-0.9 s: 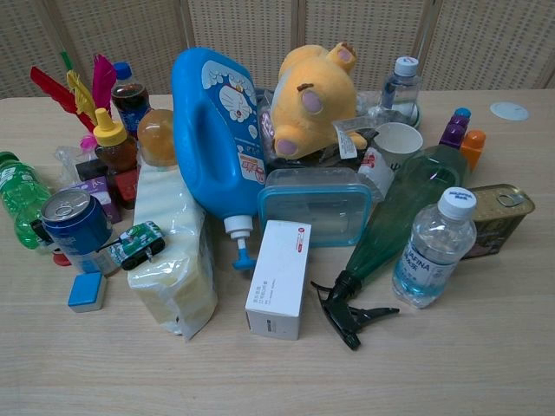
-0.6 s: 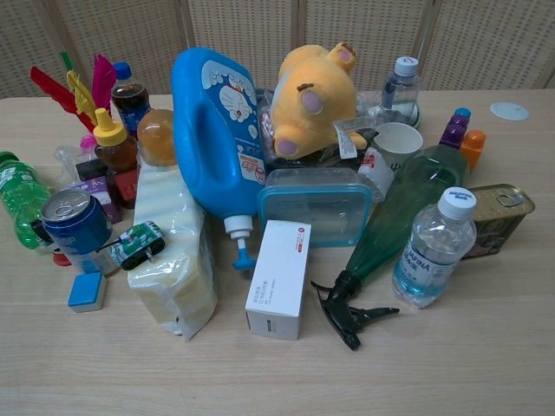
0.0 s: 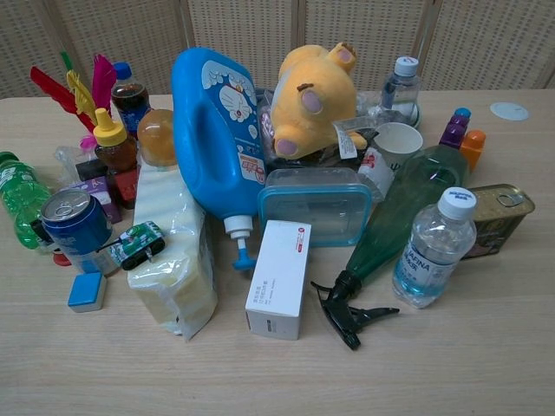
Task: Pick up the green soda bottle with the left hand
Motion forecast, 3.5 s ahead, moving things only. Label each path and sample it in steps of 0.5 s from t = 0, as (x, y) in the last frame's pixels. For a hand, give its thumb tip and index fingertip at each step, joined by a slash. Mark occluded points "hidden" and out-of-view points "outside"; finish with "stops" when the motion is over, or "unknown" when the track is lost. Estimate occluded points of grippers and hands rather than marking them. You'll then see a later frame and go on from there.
green soda bottle: (24, 202) (24, 202) (24, 202) (24, 202) (21, 206) (16, 210) (10, 145) hidden
left robot hand: outside (0, 169)/(35, 127) (0, 204)/(59, 164) (0, 214)/(64, 172) (2, 225)/(57, 185) (5, 230)/(40, 196) (0, 165)/(21, 127) outside

